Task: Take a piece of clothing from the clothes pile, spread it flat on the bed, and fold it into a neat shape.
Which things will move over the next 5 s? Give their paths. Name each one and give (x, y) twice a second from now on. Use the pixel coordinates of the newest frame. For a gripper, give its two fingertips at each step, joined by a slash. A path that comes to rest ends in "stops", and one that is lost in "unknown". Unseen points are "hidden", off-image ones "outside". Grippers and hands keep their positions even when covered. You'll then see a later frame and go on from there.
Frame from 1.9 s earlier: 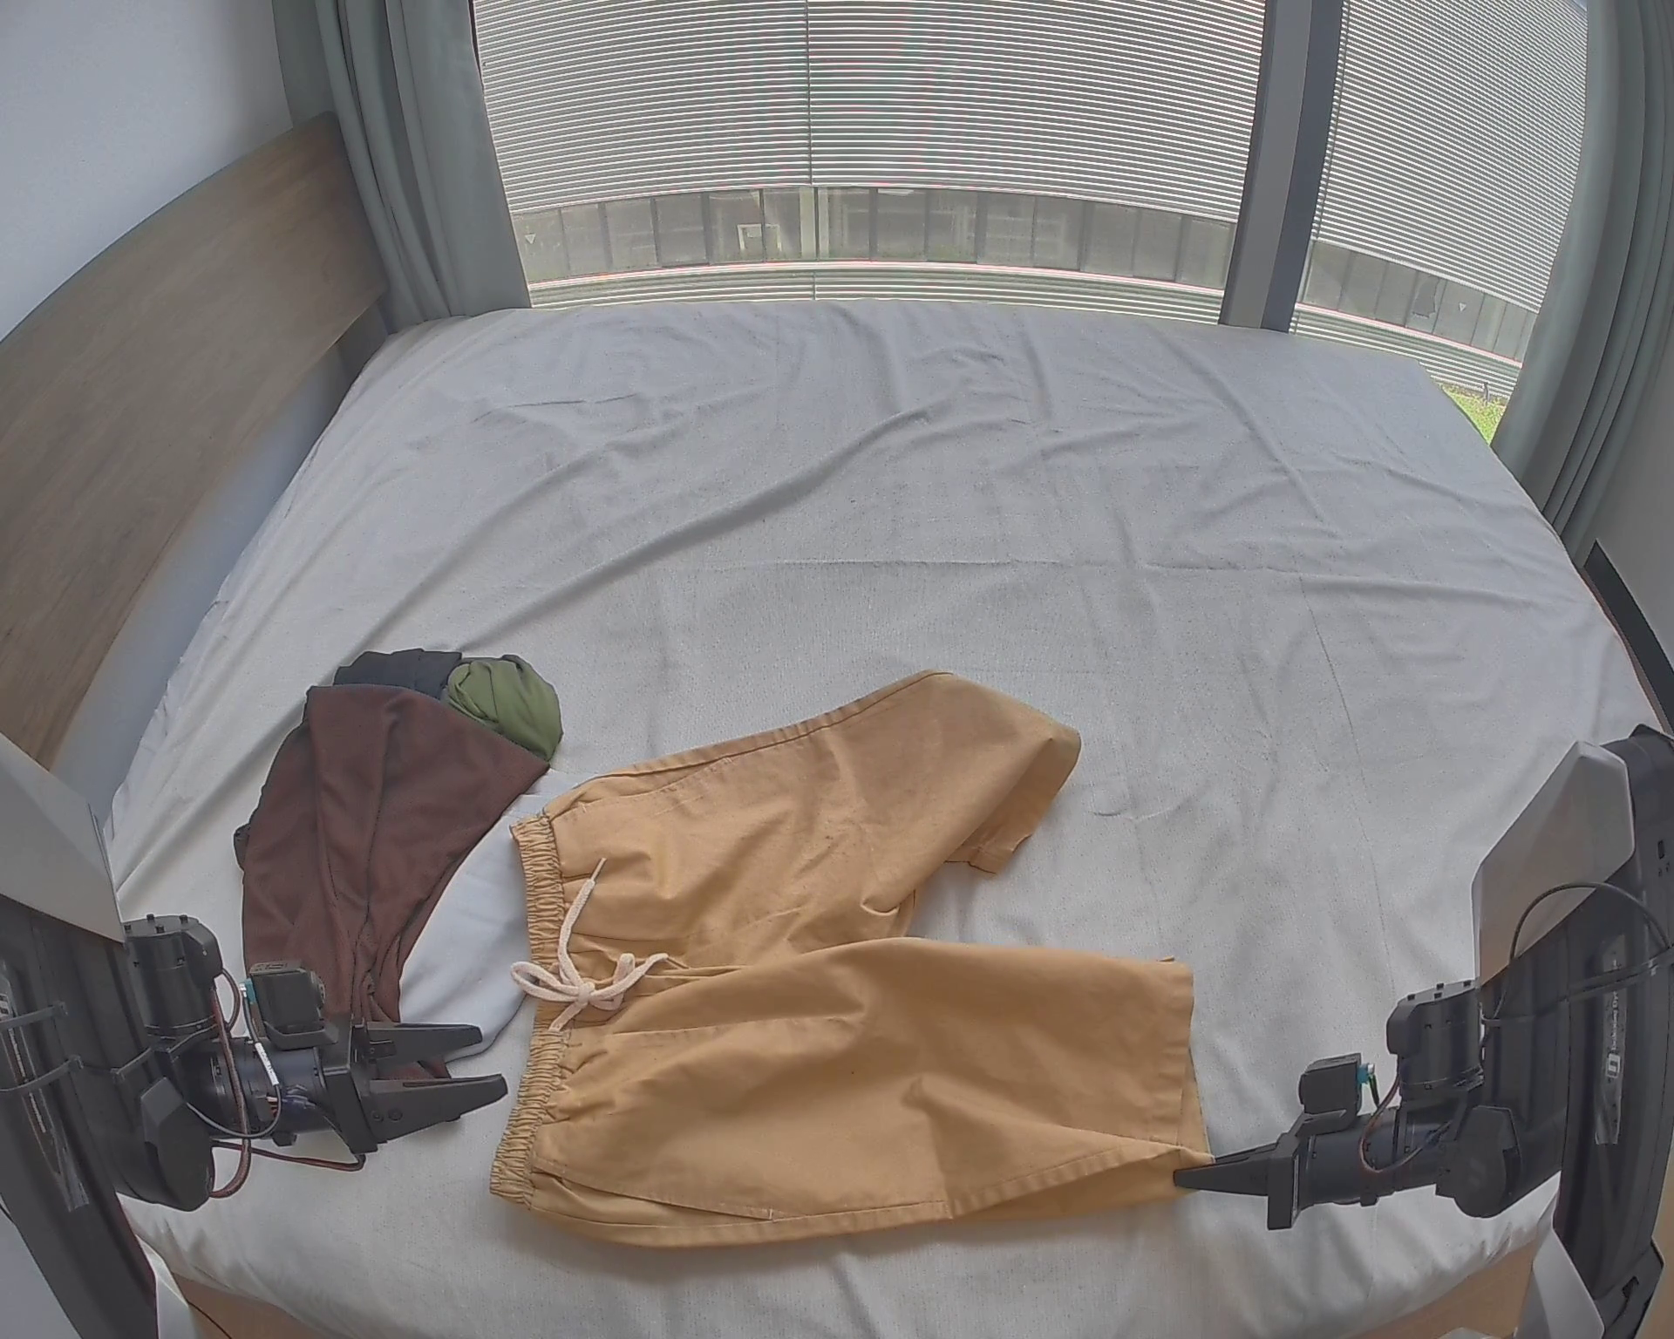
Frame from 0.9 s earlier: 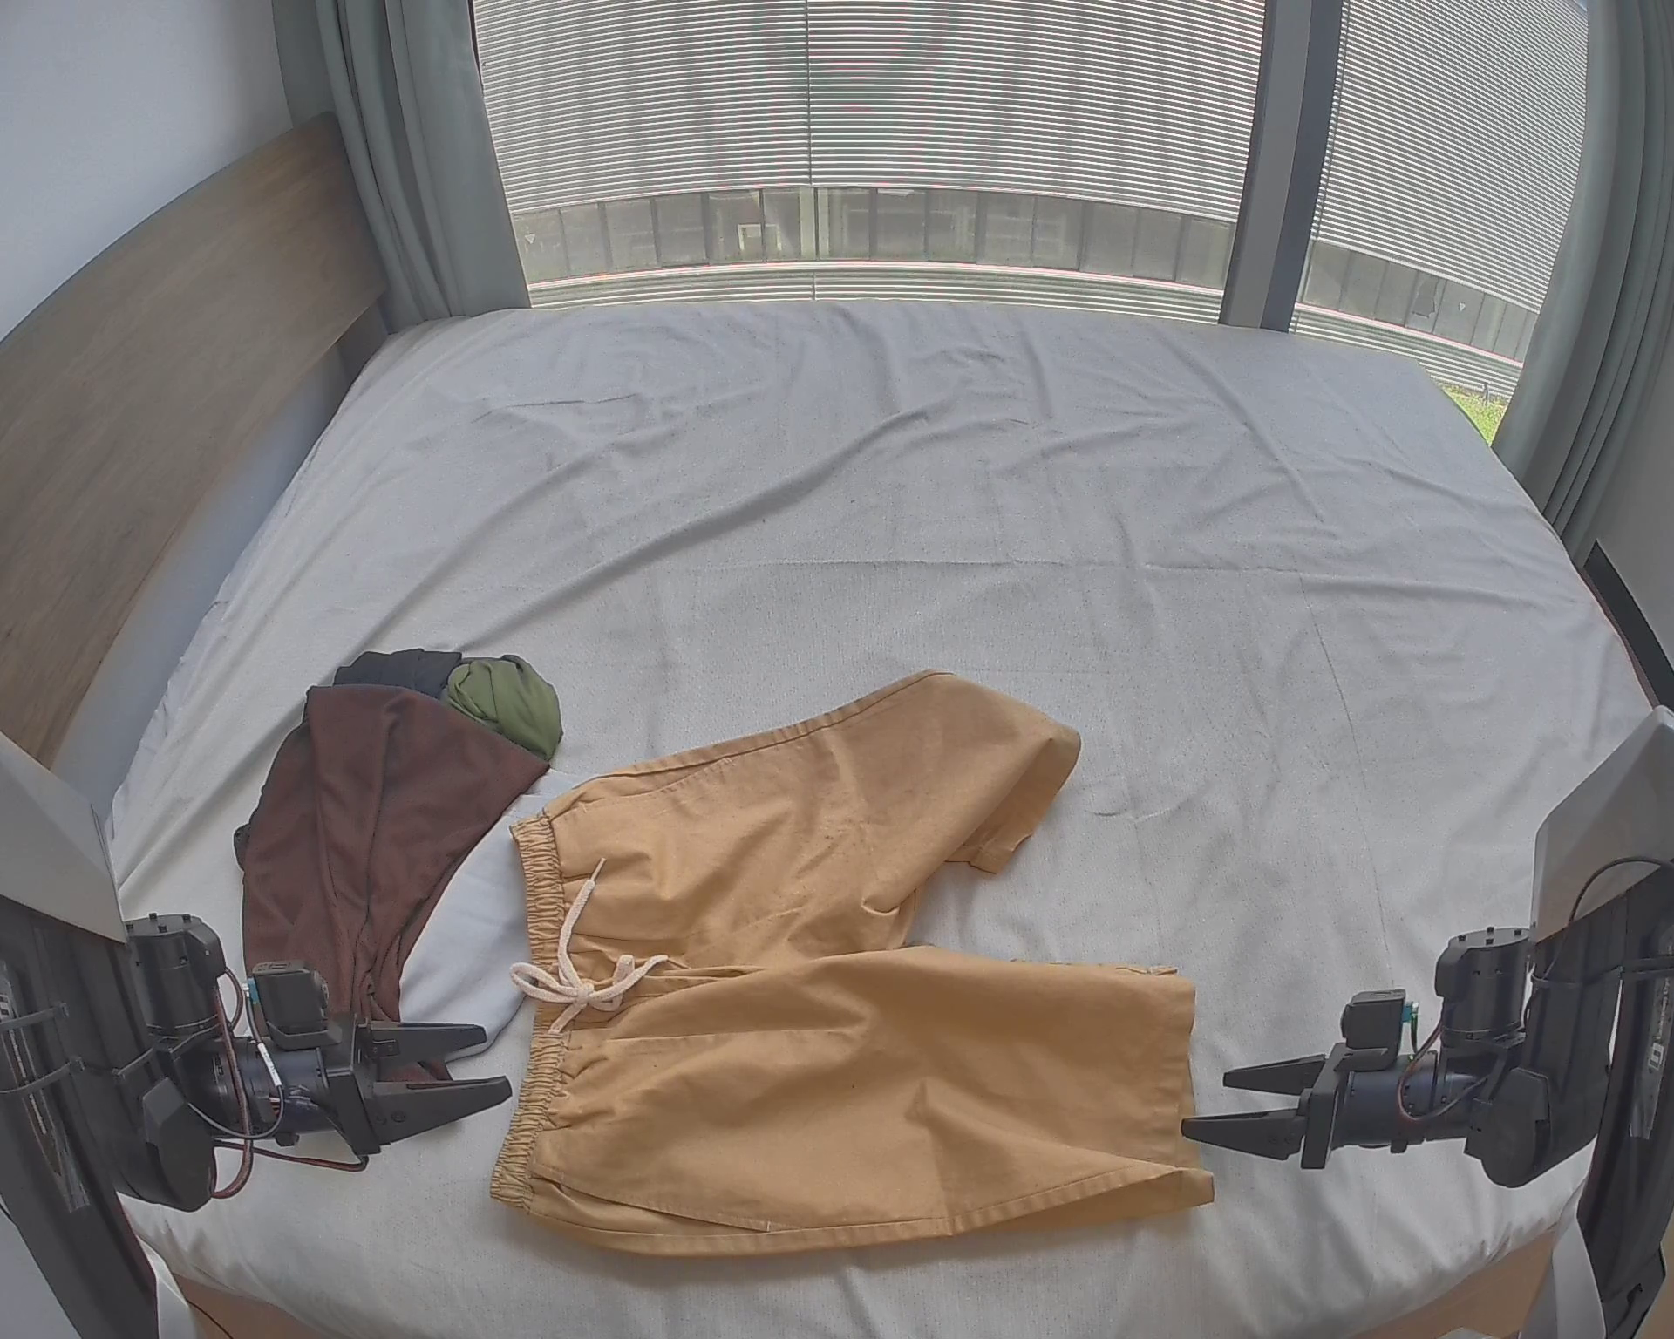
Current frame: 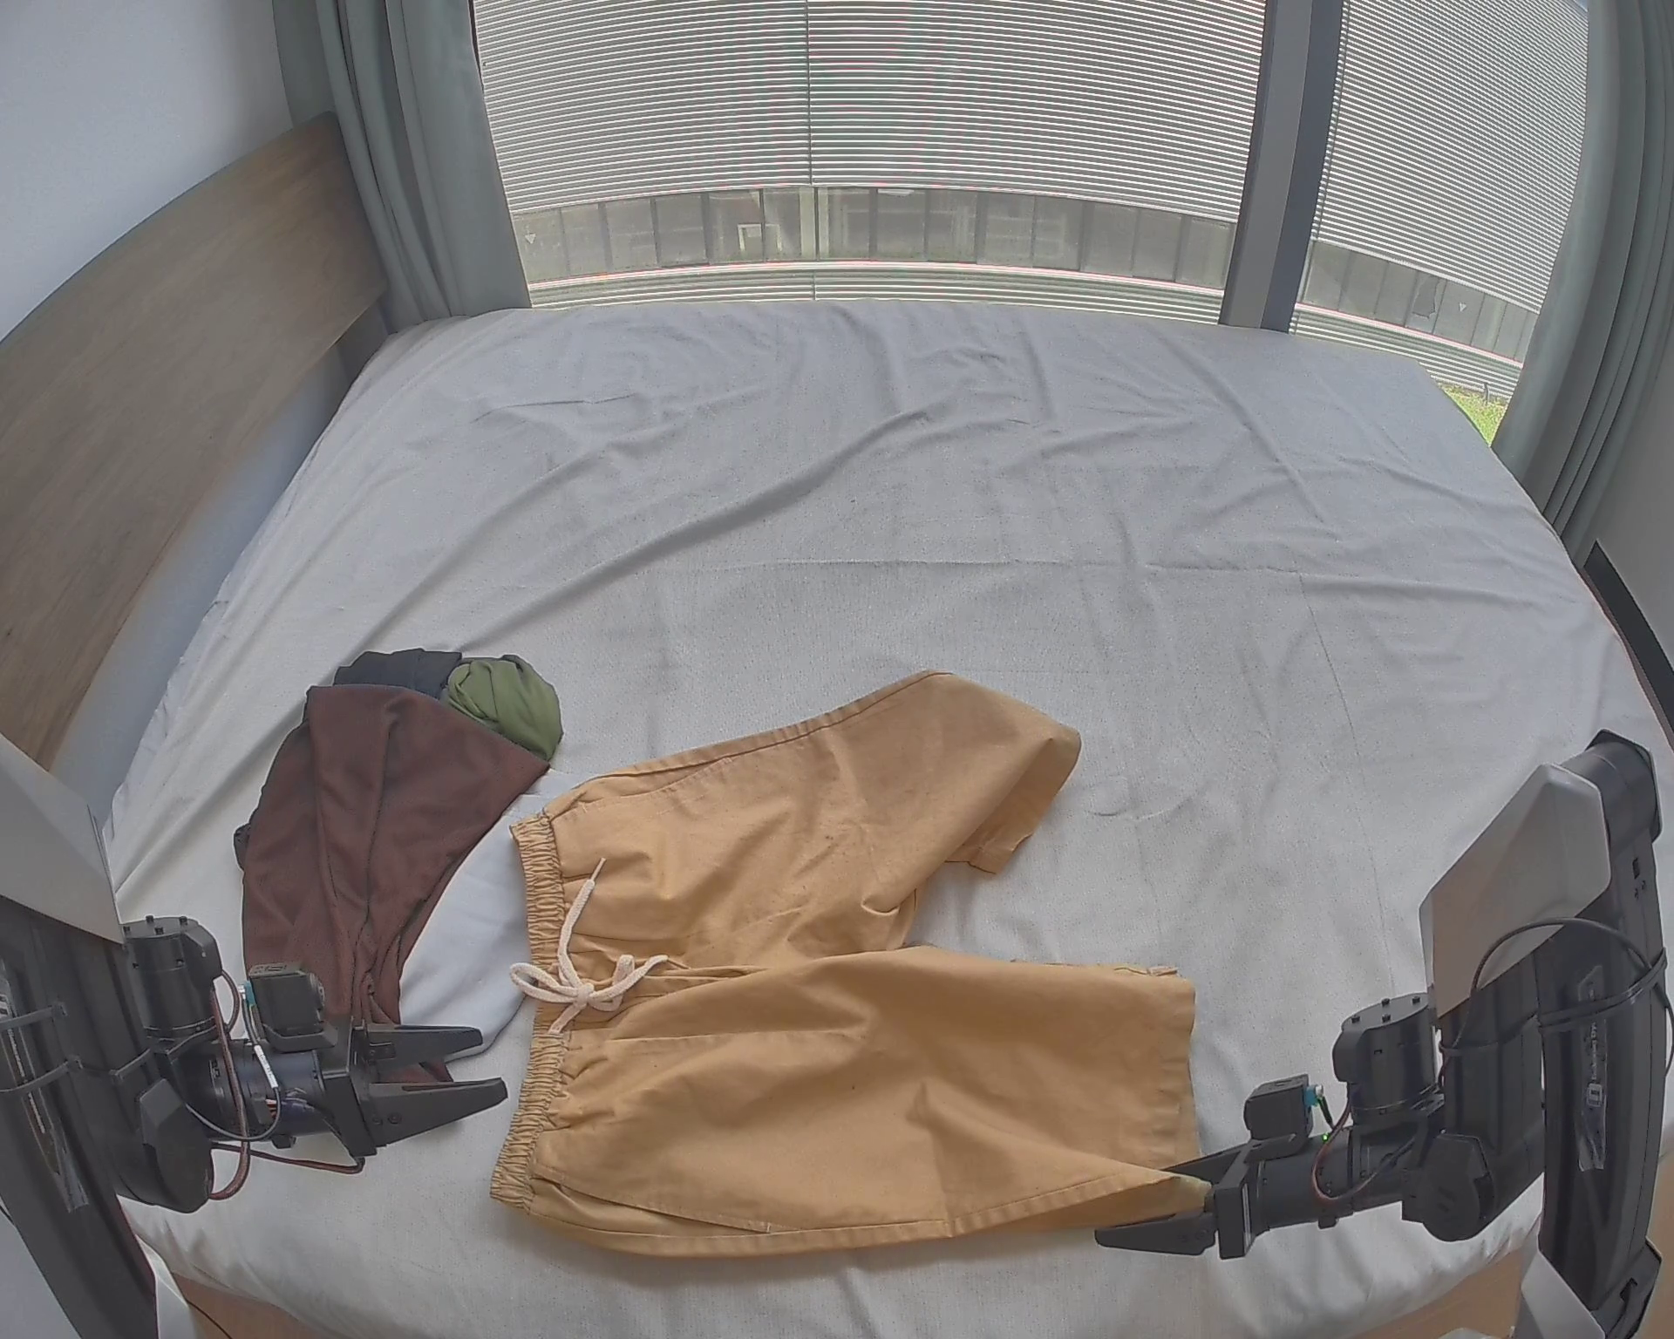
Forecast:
robot's left gripper: (475, 1034)/(497, 1088) (476, 1042)/(498, 1096) (479, 1026)/(500, 1084) (491, 921)/(509, 980) (474, 816)/(515, 867) (502, 817)/(546, 865) (506, 831)/(551, 877) (508, 840)/(552, 886) stops
robot's right gripper: (1098, 1226)/(1152, 1172) (1105, 1255)/(1159, 1202) (1134, 1196)/(1180, 1140) (1129, 885)/(1174, 860) (1036, 767)/(1100, 770) (989, 803)/(1059, 809) (969, 831)/(1041, 836) (958, 847)/(1032, 852) (979, 855)/(999, 856) (999, 866)/(1004, 866) (1089, 858)/(1094, 858)

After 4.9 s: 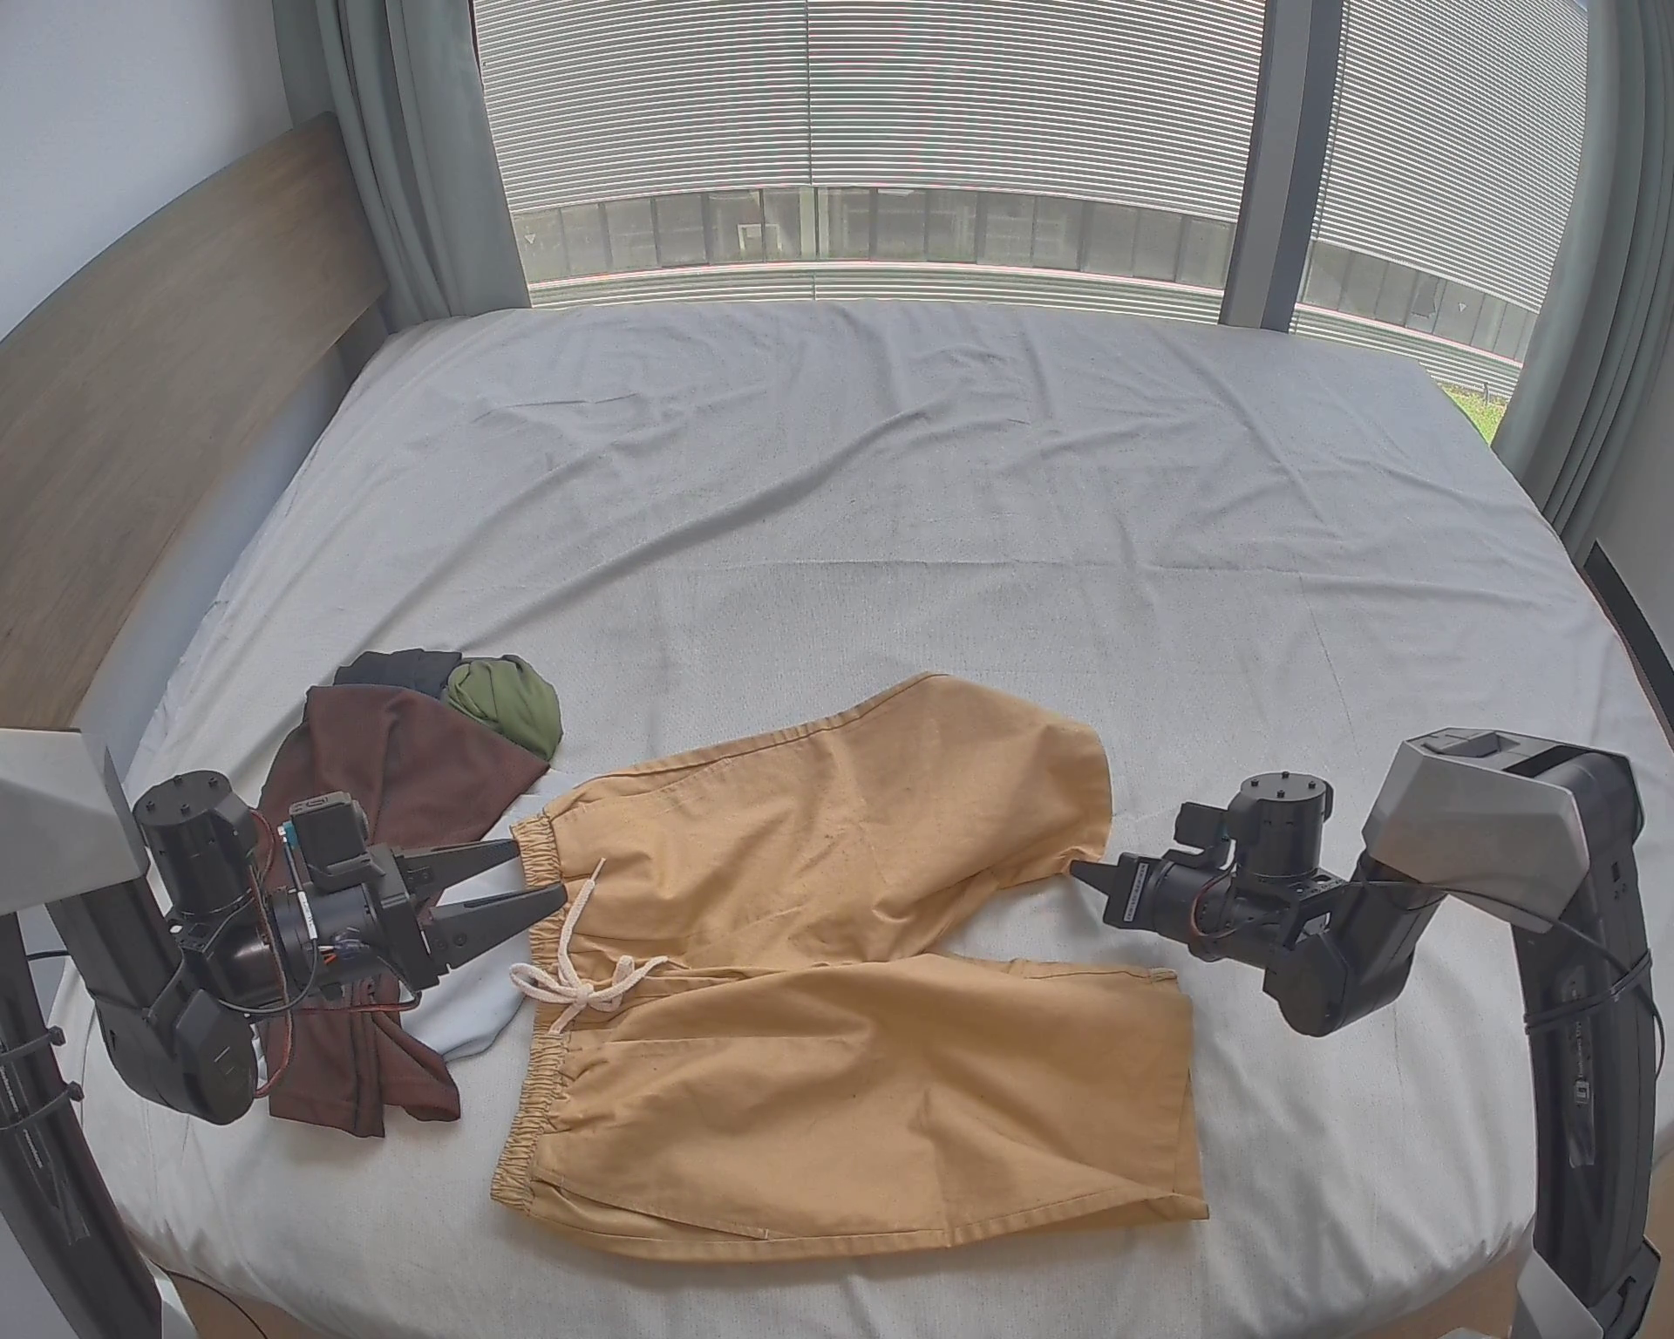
robot's left gripper: (512, 844)/(556, 890) (509, 845)/(553, 890) (511, 850)/(555, 895) (511, 851)/(555, 895) (513, 854)/(557, 898) (514, 854)/(558, 898) (516, 856)/(560, 901) (516, 856)/(560, 901) (516, 856)/(560, 901) (512, 856)/(556, 901) (505, 887)/(550, 932)
robot's right gripper: (1074, 860)/(1079, 860) (1123, 883)/(1128, 884) (1150, 897)/(1155, 897) (1151, 910)/(1156, 911) (1124, 843)/(1186, 847) (1082, 738)/(1140, 757) (1020, 745)/(1083, 765) (999, 712)/(1060, 735) (1013, 654)/(1069, 681) (1083, 664)/(1137, 694) (1142, 780)/(1202, 794)

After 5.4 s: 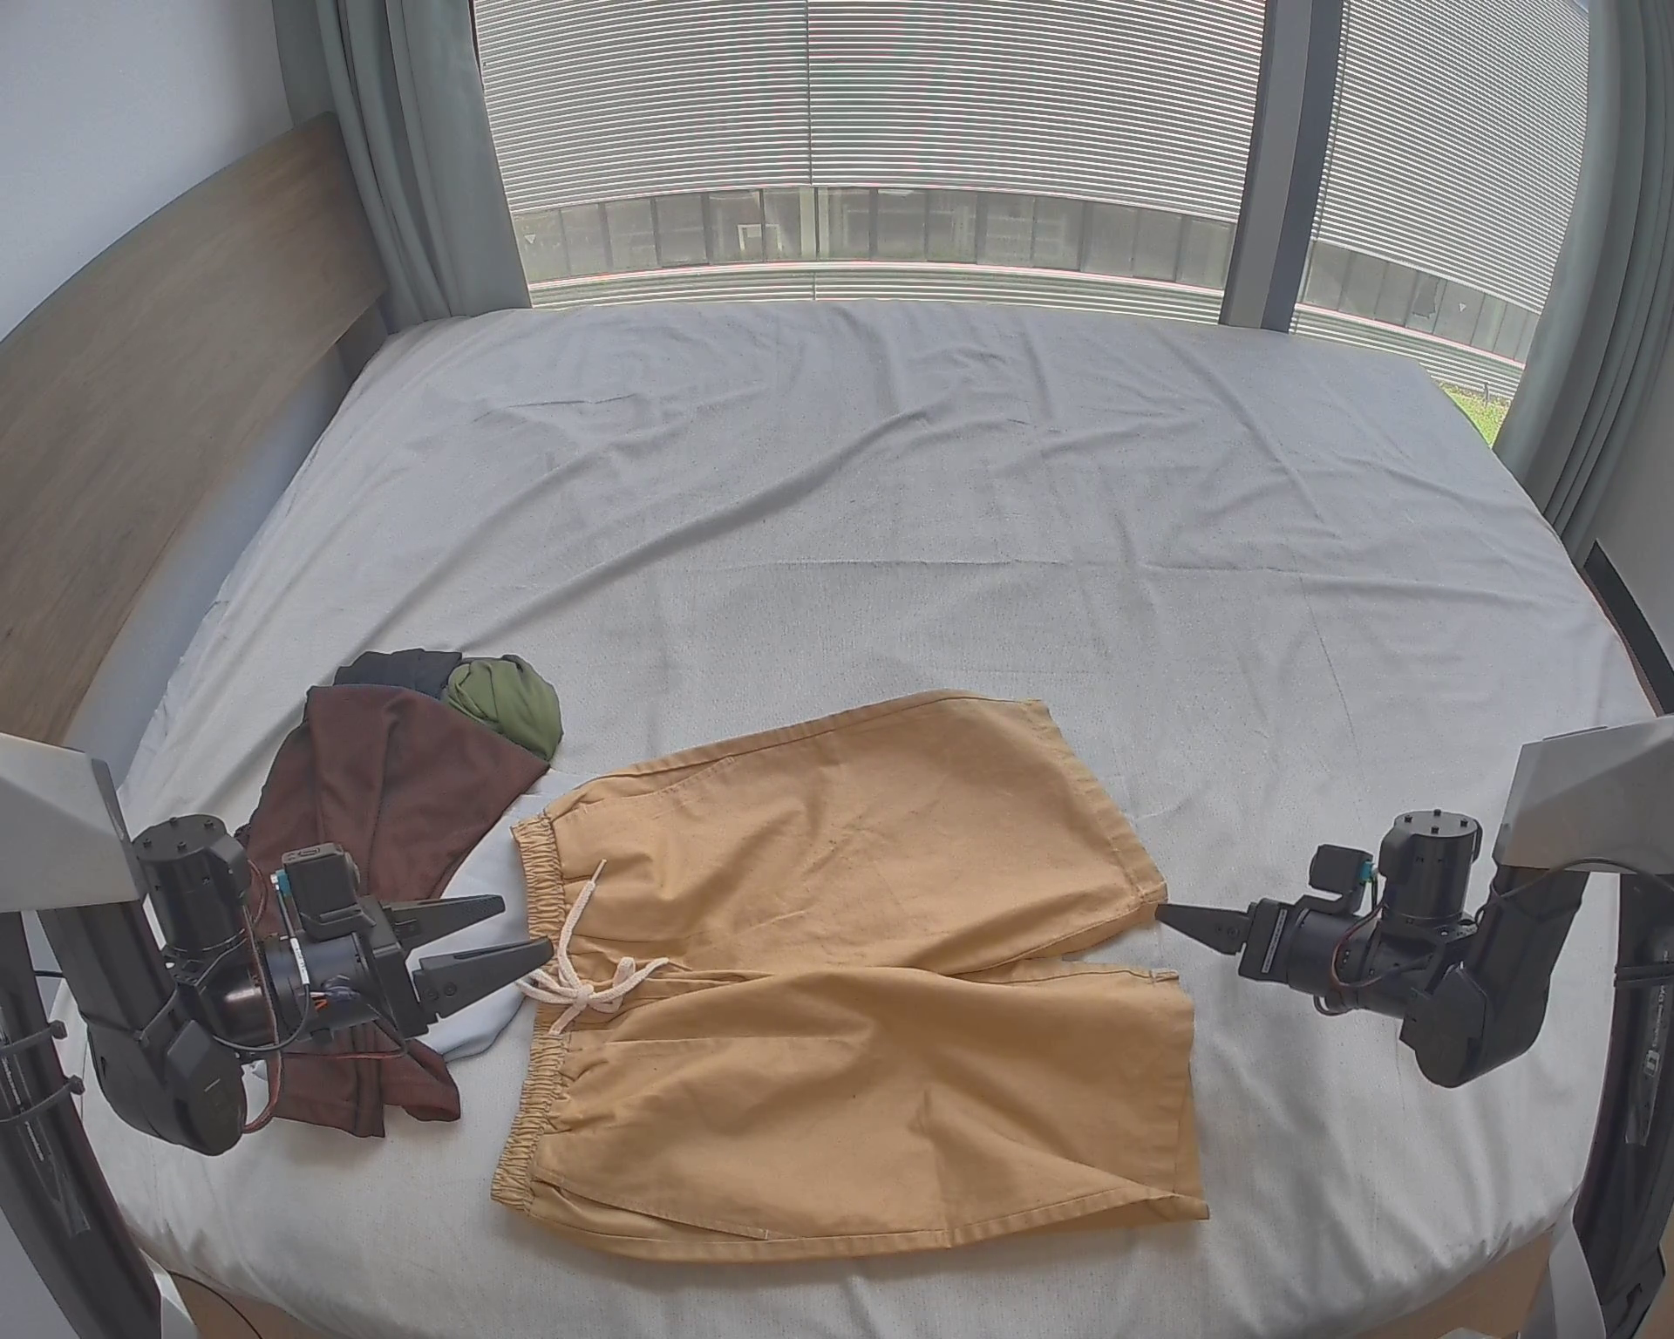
robot's left gripper: (498, 900)/(544, 945) (502, 908)/(547, 952) (503, 908)/(548, 953) (503, 909)/(548, 954) (503, 910)/(548, 955) (503, 909)/(548, 954) (501, 909)/(547, 954) (495, 955)/(541, 998) (489, 1072)/(539, 1115) (505, 1137)/(554, 1171) (523, 1169)/(574, 1206)
robot's right gripper: (1164, 901)/(1226, 912) (1154, 968)/(1217, 983) (1136, 983)/(1199, 998) (1122, 970)/(1181, 986) (1155, 967)/(1158, 968) (1176, 909)/(1179, 910) (1179, 870)/(1182, 871) (1165, 882)/(1227, 903) (1185, 928)/(1251, 942) stops

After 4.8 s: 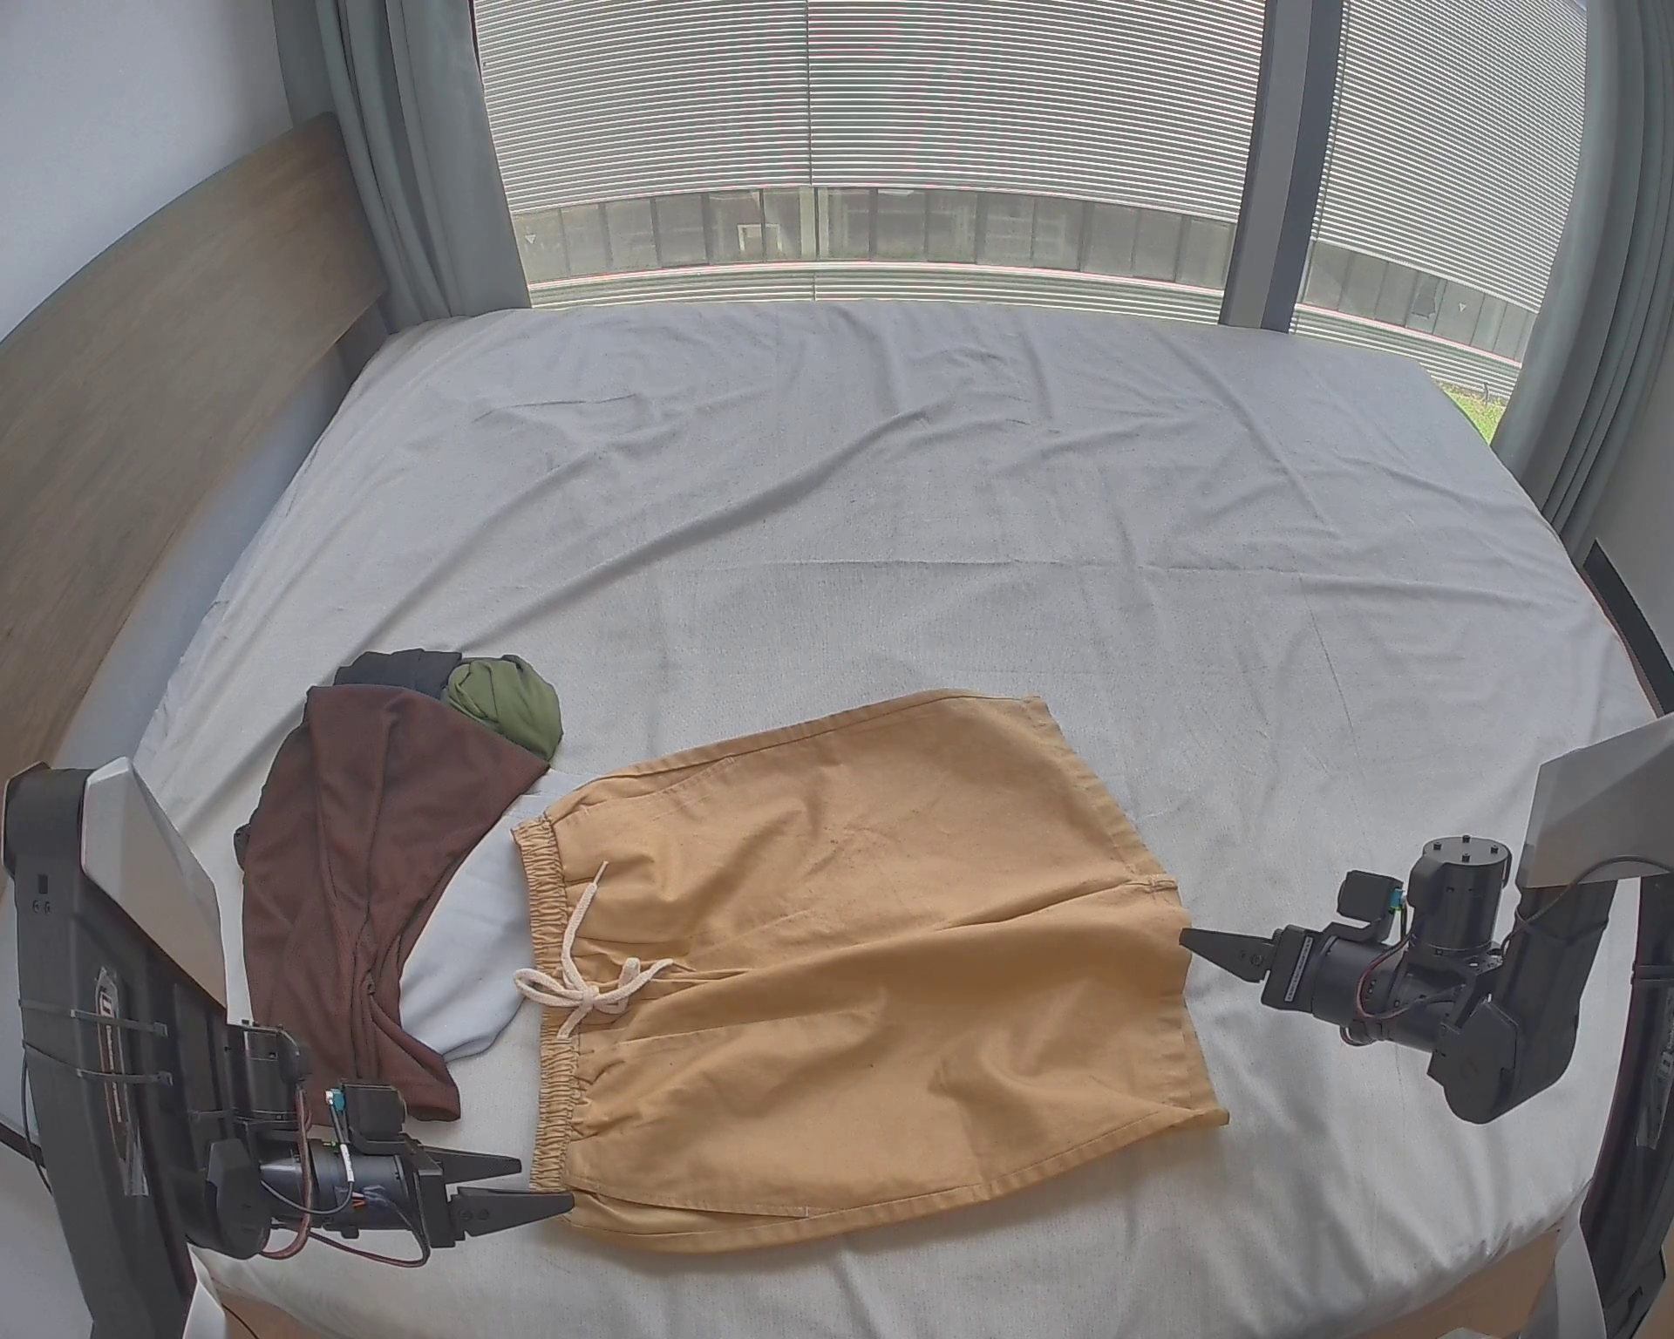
tan drawstring shorts: (850, 965) (850, 965) (850, 965) (850, 966) (850, 968) (847, 965) (846, 965) (845, 961) (845, 950) (845, 939) (844, 925)
robot's left gripper: (517, 1162)/(566, 1198) (522, 1173)/(582, 1209) (542, 1183)/(602, 1223) (567, 1200)/(570, 1202) (556, 1196)/(560, 1198) (546, 1189)/(550, 1191) (544, 1187)/(547, 1189) (534, 1168)/(536, 1170) (519, 1118)/(521, 1120) (508, 1077)/(510, 1079) (495, 1028)/(497, 1029)
robot's right gripper: (1187, 929)/(1253, 942) (1187, 922)/(1253, 933) (1189, 918)/(1253, 929) (1189, 918)/(1254, 929) (1187, 1005)/(1257, 1003) (1168, 1096)/(1241, 1093) (1185, 1105)/(1205, 1106) (1196, 1094)/(1198, 1095) (1202, 1067)/(1204, 1068) (1214, 1010)/(1217, 1011) (1215, 961)/(1218, 962)

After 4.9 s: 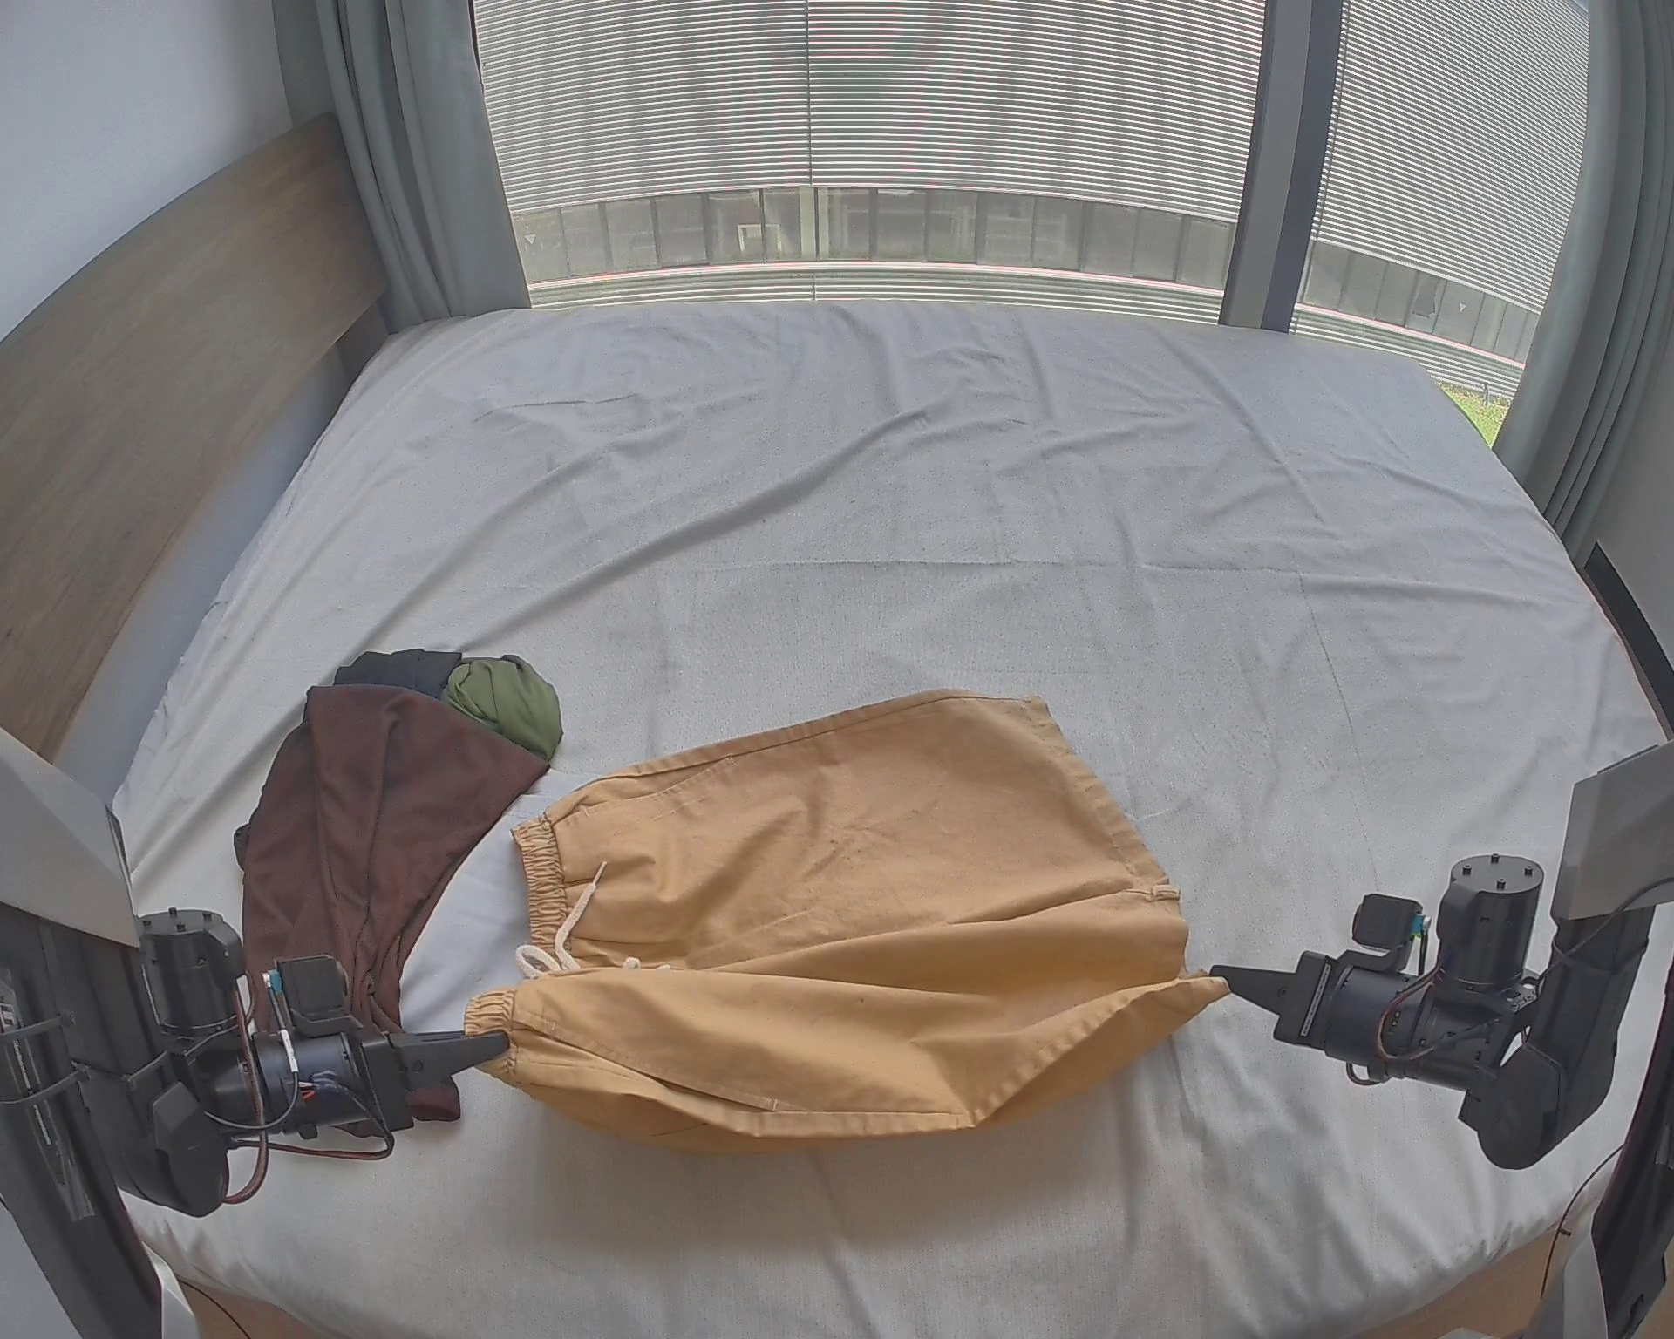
tan drawstring shorts: (845, 928) (842, 910) (838, 890) (835, 873) (838, 879) (840, 887) (840, 888) (840, 889) (840, 889) (842, 885) (840, 867)
robot's left gripper: (499, 1040)/(501, 1042) (485, 977)/(487, 978) (482, 909)/(484, 910) (469, 853)/(470, 853) (469, 841)/(471, 840) (473, 840)/(475, 840) (475, 843)/(477, 843) (475, 846)/(477, 845) (477, 847)/(479, 847) (477, 845)/(478, 845) (468, 825)/(470, 825)
robot's right gripper: (1215, 968)/(1218, 969) (1221, 911)/(1223, 912) (1221, 826)/(1223, 827) (1231, 764)/(1233, 765) (1255, 771)/(1256, 772) (1243, 771)/(1245, 773) (1169, 768)/(1210, 794) (1110, 801)/(1173, 827) (1107, 829)/(1129, 838) (1126, 819)/(1129, 821) (1155, 714)/(1158, 716)

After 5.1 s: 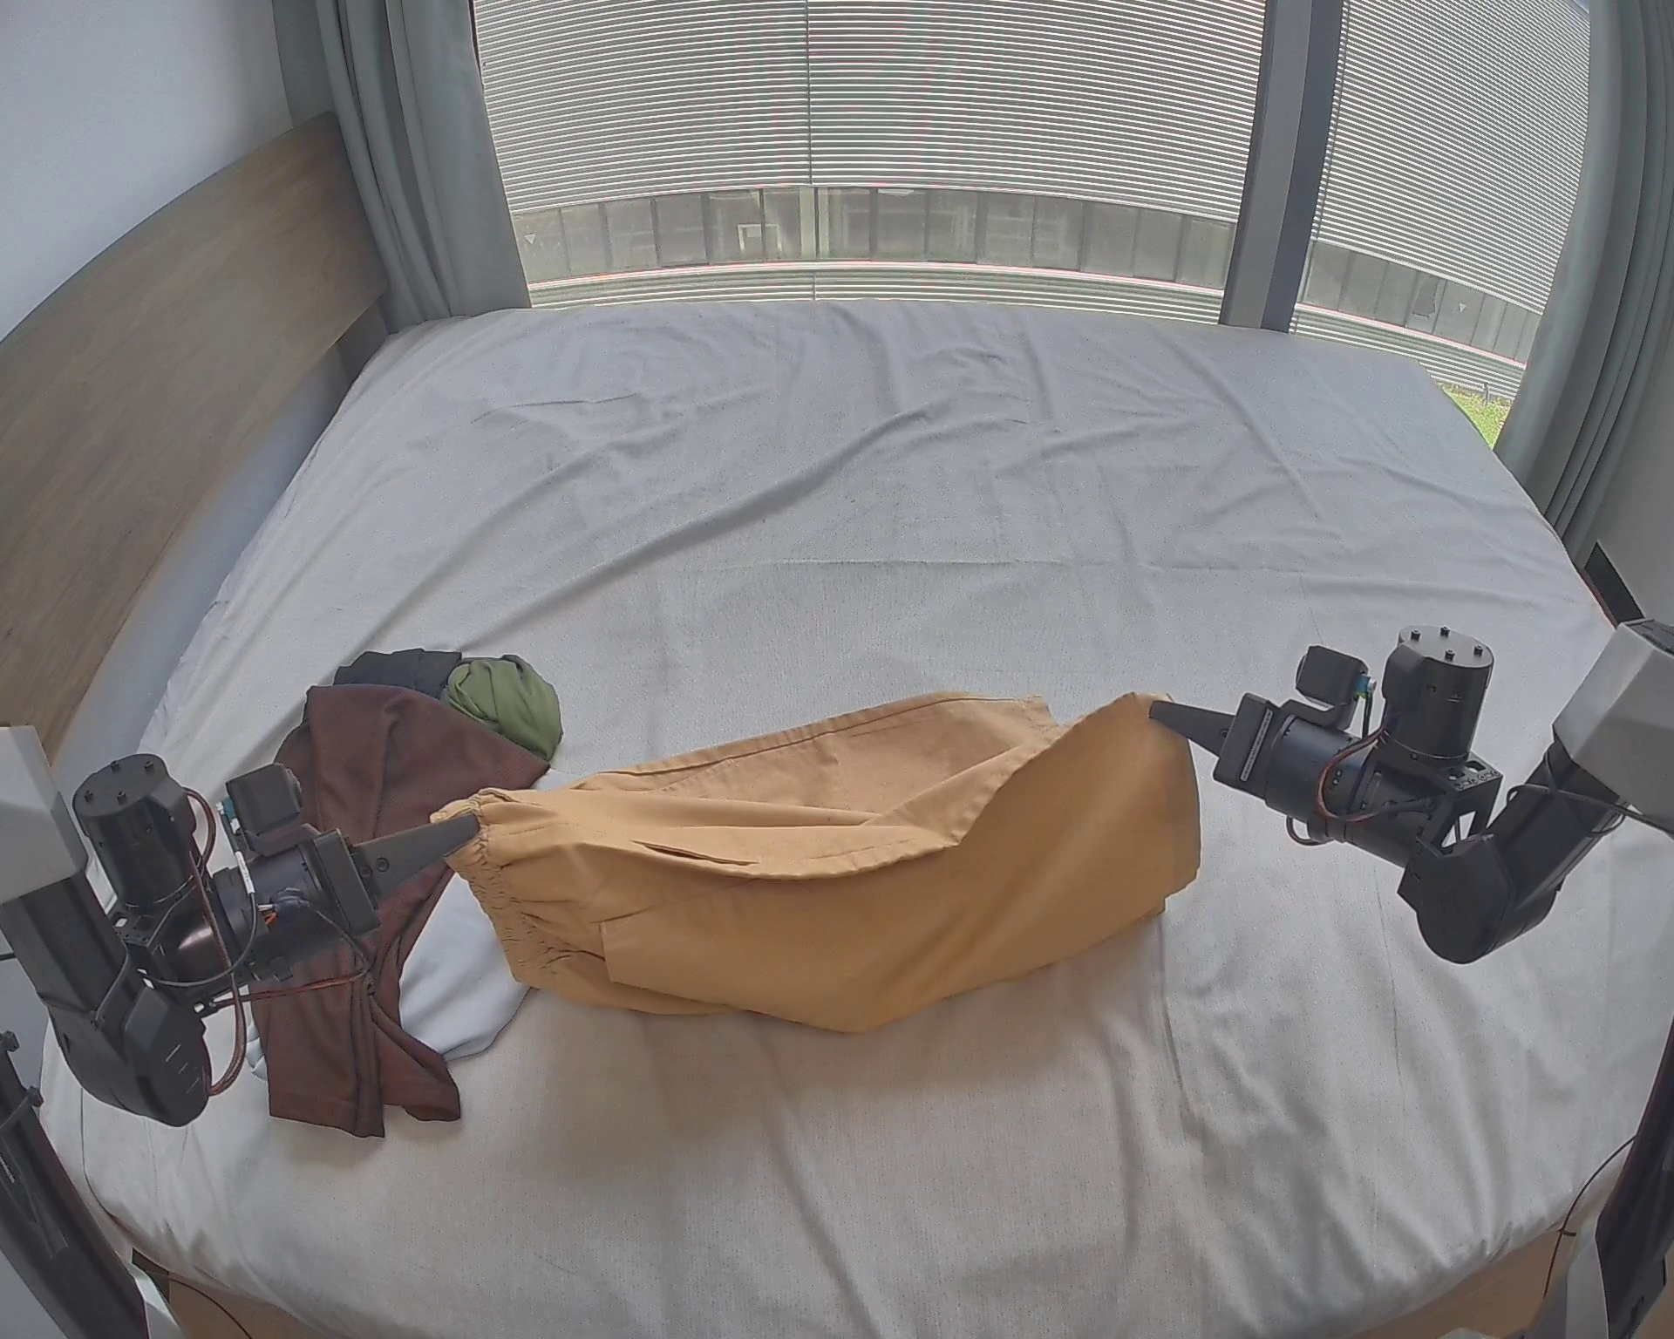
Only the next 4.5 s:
robot's left gripper: (467, 821)/(469, 821) (461, 803)/(463, 802) (460, 773)/(463, 772) (470, 757)/(473, 756) (473, 740)/(476, 739) (478, 737)/(481, 735) (454, 747)/(510, 713) (446, 738)/(502, 701) (488, 761)/(542, 729) (497, 760)/(552, 729)
robot's right gripper: (1157, 702)/(1160, 703) (1162, 661)/(1165, 662) (1145, 633)/(1148, 634) (1121, 622)/(1124, 623) (1098, 623)/(1101, 625) (1082, 629)/(1084, 631) (1069, 610)/(1095, 620) (1051, 633)/(1113, 656) (1097, 760)/(1167, 773) (1111, 824)/(1182, 825)

